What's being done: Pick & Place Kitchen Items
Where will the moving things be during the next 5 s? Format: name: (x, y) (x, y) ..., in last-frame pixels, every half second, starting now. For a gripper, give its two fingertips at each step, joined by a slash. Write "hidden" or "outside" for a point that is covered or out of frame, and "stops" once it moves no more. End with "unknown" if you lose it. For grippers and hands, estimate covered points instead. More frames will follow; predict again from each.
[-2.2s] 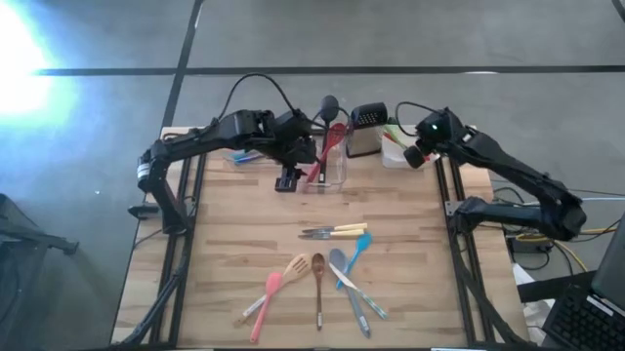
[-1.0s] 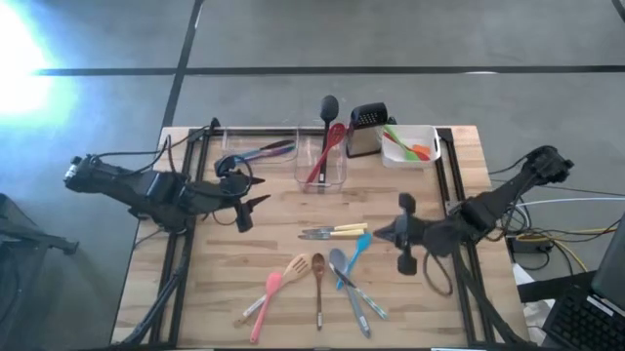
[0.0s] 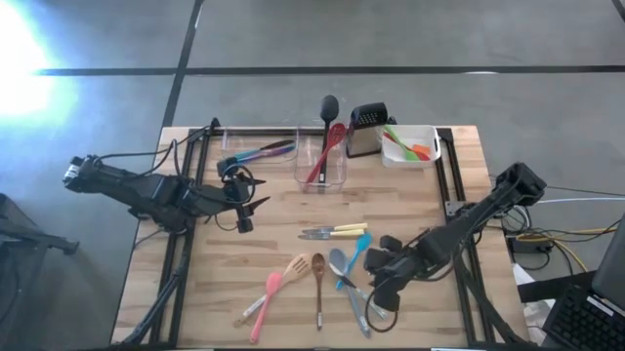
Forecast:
knife with teal patterned handle: (358, 291) (358, 291) (358, 290) (358, 289) (360, 279) (368, 243) (361, 232) (360, 232) (360, 234) (360, 234) (343, 213)
robot's left gripper: (266, 181)/(270, 195) (266, 181)/(270, 195) (266, 181)/(270, 196) (266, 181)/(269, 196) (266, 181)/(269, 196) (266, 181)/(270, 196) (297, 187)/(300, 202) (341, 208)/(338, 223) (359, 228)/(351, 241) (360, 235)/(355, 243) (359, 236)/(357, 239)
robot's right gripper: (371, 285)/(372, 274) (365, 298)/(367, 284) (362, 298)/(365, 284) (363, 294)/(366, 284) (372, 277)/(372, 276) (366, 236)/(366, 235) (353, 223)/(353, 222) (358, 238)/(357, 237) (356, 234)/(356, 232) stops

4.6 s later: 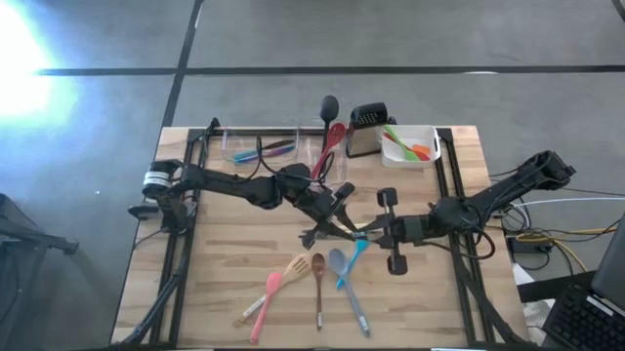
knife with teal patterned handle: (360, 234) (339, 208) (318, 181) (294, 154) (267, 126) (260, 129) (257, 141) (263, 146) (263, 149) stops
robot's left gripper: (359, 237)/(357, 241) (358, 233)/(355, 236) (332, 195)/(332, 198) (271, 136)/(273, 138) (241, 122)/(243, 125) (232, 136)/(233, 138) (238, 141)/(238, 143) (243, 150)/(243, 152) (244, 154)/(245, 157) (244, 144)/(247, 156) (251, 121)/(257, 133)
robot's right gripper: (356, 234)/(355, 233) (357, 235)/(356, 229) (378, 235)/(374, 219) (376, 238)/(373, 225) stops

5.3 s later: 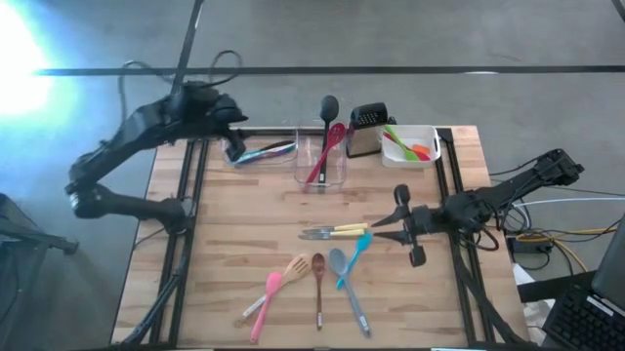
gray serving spoon: (350, 289) (350, 289) (350, 289) (350, 289) (350, 289) (350, 289) (350, 289) (350, 289) (358, 278) (348, 230) (325, 174)
robot's left gripper: (247, 119)/(254, 132) (267, 158)/(269, 173) (273, 202)/(278, 216) (270, 199)/(276, 213) (269, 203)/(274, 218) stops
robot's right gripper: (373, 234)/(372, 227) (375, 229)/(375, 224) (375, 227)/(374, 221) (364, 247)/(364, 244) (362, 256)/(363, 255) (351, 279)/(355, 272) (347, 286)/(354, 278) (345, 286)/(351, 279) (352, 276)/(353, 275) (344, 225)/(345, 223) (320, 176)/(321, 174)

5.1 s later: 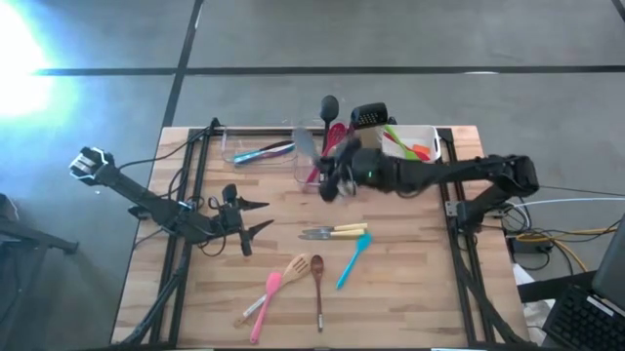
gray serving spoon: (320, 163) (317, 126) (319, 126) (320, 131) (321, 135) (329, 136) (331, 137) (328, 141) (326, 145) stops
robot's right gripper: (315, 162)/(316, 161) (312, 119)/(313, 118) (313, 123)/(314, 123) (313, 128)/(314, 128) (318, 133)/(320, 132) (328, 132)/(330, 132) (326, 134)/(331, 133) (316, 142)/(325, 138) (335, 176)/(340, 169) (357, 227)/(358, 220) (356, 241)/(357, 233)

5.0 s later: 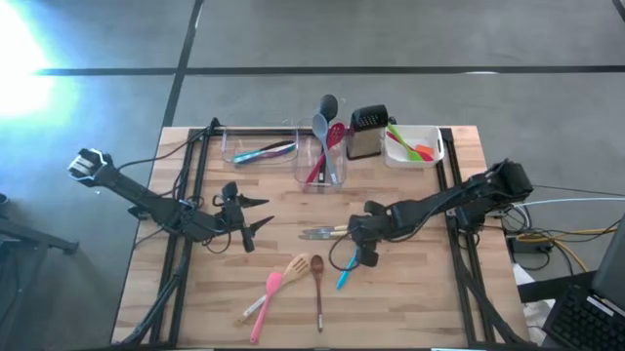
knife with yellow handle: (332, 235) (332, 235) (332, 235) (332, 235) (331, 237) (329, 239) (327, 240) (323, 235) (324, 218) (332, 228) (330, 242)
robot's left gripper: (269, 201)/(274, 216) (269, 201)/(274, 216) (269, 201)/(274, 216) (269, 201)/(274, 216) (269, 201)/(274, 216) (269, 201)/(274, 216) (269, 201)/(274, 216) (269, 202)/(274, 216) (268, 203)/(273, 217) (287, 215)/(289, 232) (313, 231)/(311, 250)
robot's right gripper: (356, 241)/(357, 233) (352, 243)/(354, 235) (350, 239)/(352, 230) (350, 237)/(352, 228) (355, 242)/(356, 234) (354, 241)/(354, 237) (351, 245)/(351, 241) (348, 240)/(349, 237) (357, 223)/(358, 219) (338, 239)/(338, 234) (326, 251)/(326, 246)

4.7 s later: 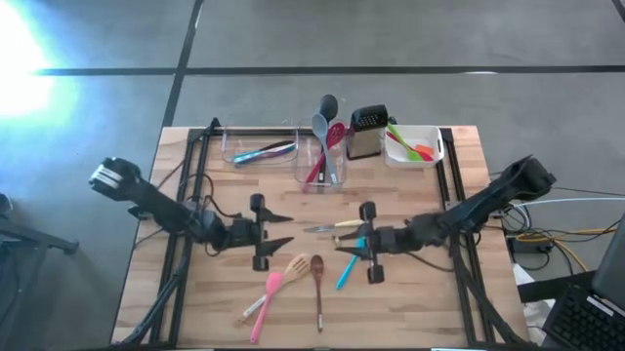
knife with yellow handle: (337, 240) (326, 244) (319, 245) (315, 234) (298, 195) (270, 143) (265, 145) (263, 149) stops
robot's left gripper: (293, 220)/(294, 238) (327, 237)/(324, 257) (334, 238)/(333, 250) (332, 241)/(331, 246) (294, 177)/(295, 180) (263, 127)/(265, 129) (261, 139)/(261, 142) (257, 147)/(257, 150) (257, 149)/(258, 151) (255, 140)/(258, 151) (252, 126)/(258, 137)
robot's right gripper: (337, 245)/(336, 241) (323, 250)/(323, 246) (323, 251)/(323, 246) (325, 252)/(324, 244) (346, 261)/(344, 246) stops

